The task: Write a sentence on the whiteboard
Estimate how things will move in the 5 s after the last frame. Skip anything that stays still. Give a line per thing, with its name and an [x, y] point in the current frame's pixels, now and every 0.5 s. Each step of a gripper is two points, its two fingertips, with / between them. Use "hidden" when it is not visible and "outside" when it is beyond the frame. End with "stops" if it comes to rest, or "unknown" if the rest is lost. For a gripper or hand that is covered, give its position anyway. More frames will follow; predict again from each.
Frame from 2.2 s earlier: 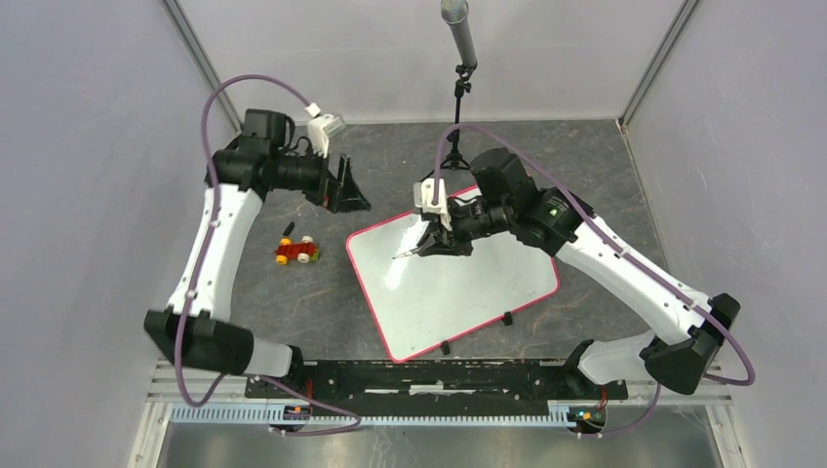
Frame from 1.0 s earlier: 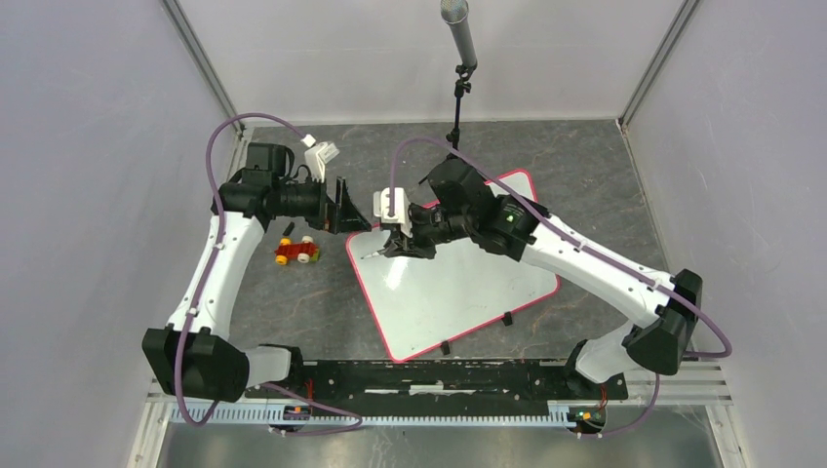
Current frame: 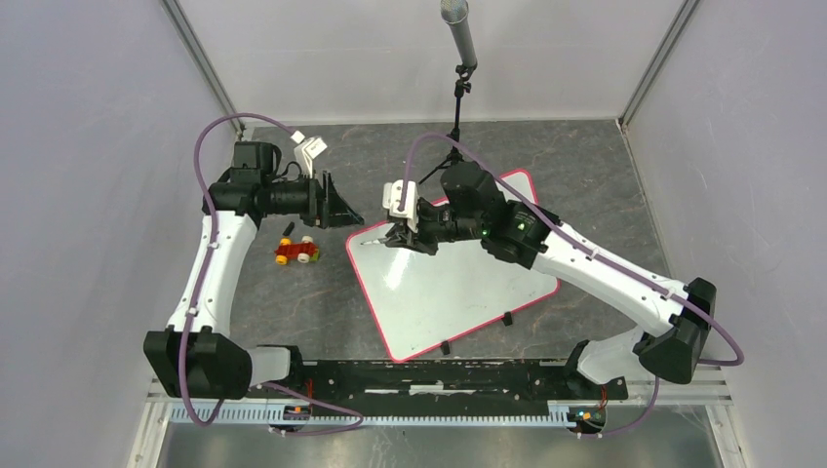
marker pen: [386, 240] [398, 252] [397, 247] [398, 244] [400, 242] [394, 240] [389, 248] [395, 253] [404, 255] stops
robot's left gripper: [351, 217]/[363, 220] [361, 227]/[368, 227] [367, 229]/[368, 229] stops
robot's right gripper: [386, 240]/[386, 237] [396, 251]/[397, 248] [395, 246]/[396, 244] [397, 243]/[397, 241] [398, 242]/[399, 239] [392, 238]/[393, 236] [384, 244]/[384, 242] [390, 261]/[390, 258] [401, 254]/[401, 252] stops

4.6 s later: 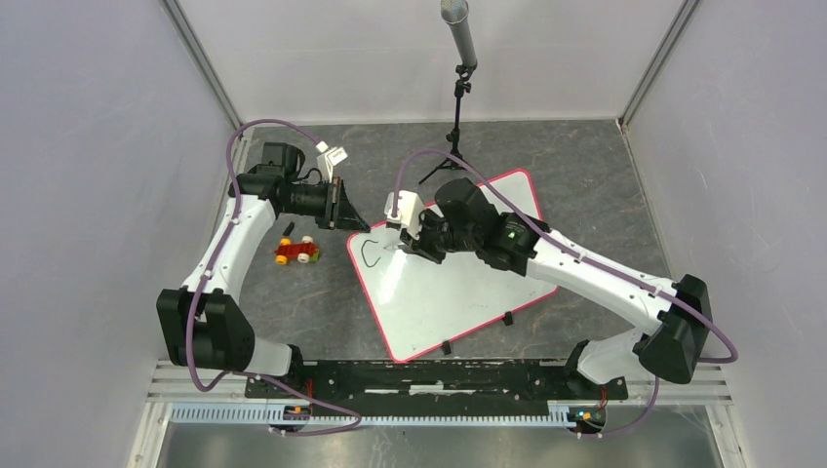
marker pen: [407, 248] [407, 253] [410, 253] [410, 245] [408, 247] [413, 241] [413, 244] [418, 246] [420, 252] [425, 240] [426, 246]
robot's right gripper: [404, 246]/[405, 244] [403, 250]/[403, 247] [411, 249]/[412, 247] [408, 242]/[409, 240] [405, 247]/[406, 244] [411, 238]/[412, 236] [412, 242]/[413, 240] [418, 243]/[418, 241] [421, 249]/[421, 247] [424, 235]/[424, 233] [423, 247]/[423, 245]

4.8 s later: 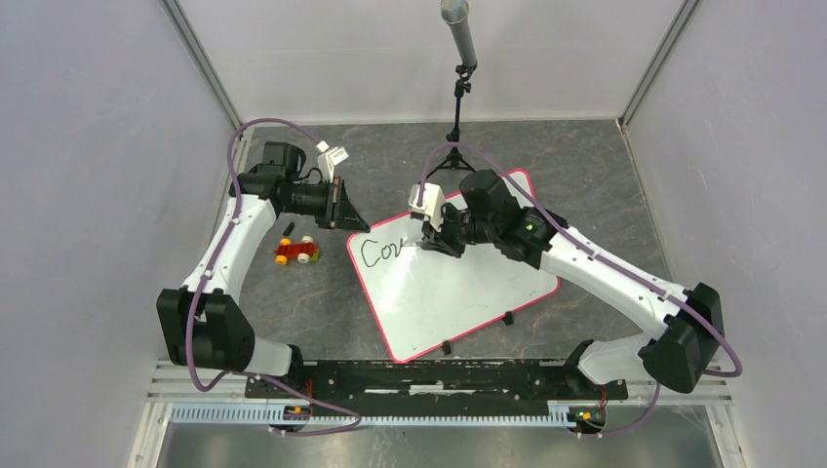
marker pen: [425, 243] [427, 254] [430, 249] [428, 243] [427, 235] [428, 235] [432, 246] [436, 240] stops
robot's right gripper: [423, 242]/[424, 239] [425, 251]/[425, 249] [427, 246]/[428, 243] [426, 242]/[427, 239] [425, 232]/[425, 230] [427, 230]/[427, 228] [431, 245]/[432, 243] [432, 239]/[433, 236] [435, 233]/[436, 231] stops

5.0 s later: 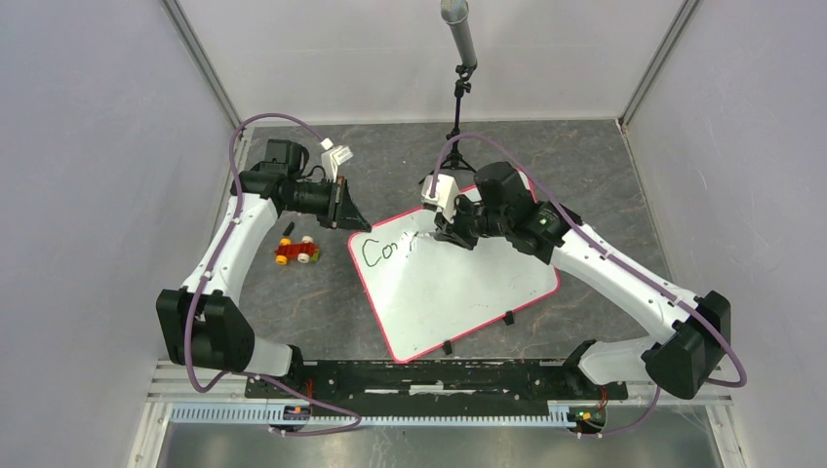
marker pen: [438, 235] [442, 244] [444, 233] [446, 233] [451, 234] [452, 230] [450, 235] [452, 235] [454, 227] [453, 237] [447, 259]
robot's right gripper: [436, 233]/[437, 231] [439, 241]/[440, 239] [441, 230]/[442, 228] [444, 237]/[445, 234] [447, 233]/[448, 230] [450, 226]/[451, 223] [447, 228]/[447, 226] [449, 235]/[450, 233] [450, 224]/[451, 221] [455, 239]/[456, 237] [444, 257]/[444, 254]

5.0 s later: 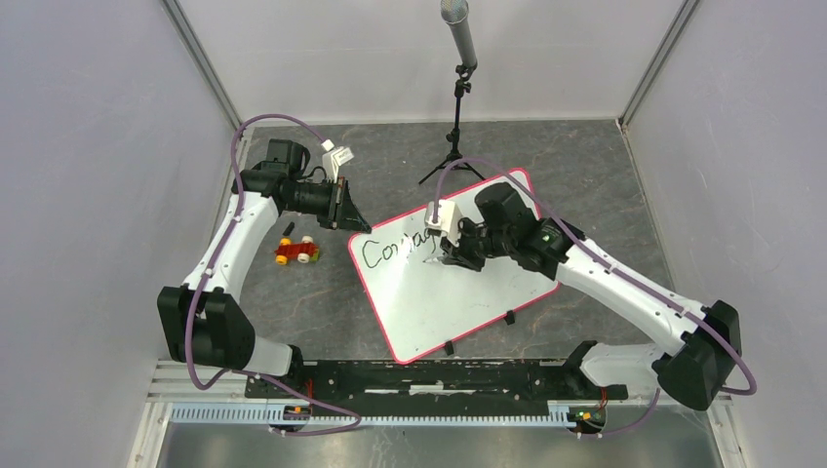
marker pen: [447, 260] [454, 246] [461, 233] [465, 223] [460, 229] [462, 236] [465, 232] [469, 228] [475, 219] [480, 219] [484, 225]
robot's right gripper: [444, 257]/[444, 255] [457, 231]/[458, 229] [456, 232]/[457, 230] [464, 222]/[465, 220] [456, 222]/[456, 220] [461, 238]/[462, 236] [469, 229]/[469, 227] [464, 224]/[465, 222] [474, 216]/[474, 214] [475, 216]/[476, 214] [480, 224]/[481, 222]

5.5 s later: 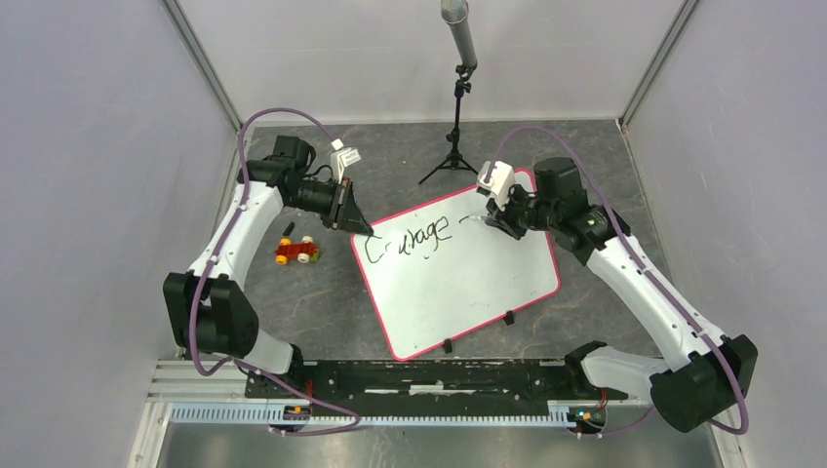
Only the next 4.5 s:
marker pen: [491, 220] [504, 212] [496, 209] [496, 219] [499, 226] [507, 221] [513, 214] [512, 212] [514, 222] [517, 212]
robot's right gripper: [488, 217]/[489, 215] [499, 211]/[500, 209] [492, 207]/[493, 205] [491, 216]/[492, 214] [495, 225]/[496, 223] [502, 219]/[503, 217] [510, 212]/[511, 210] [506, 210]/[507, 208] [510, 221]/[511, 219] [513, 210]/[514, 208]

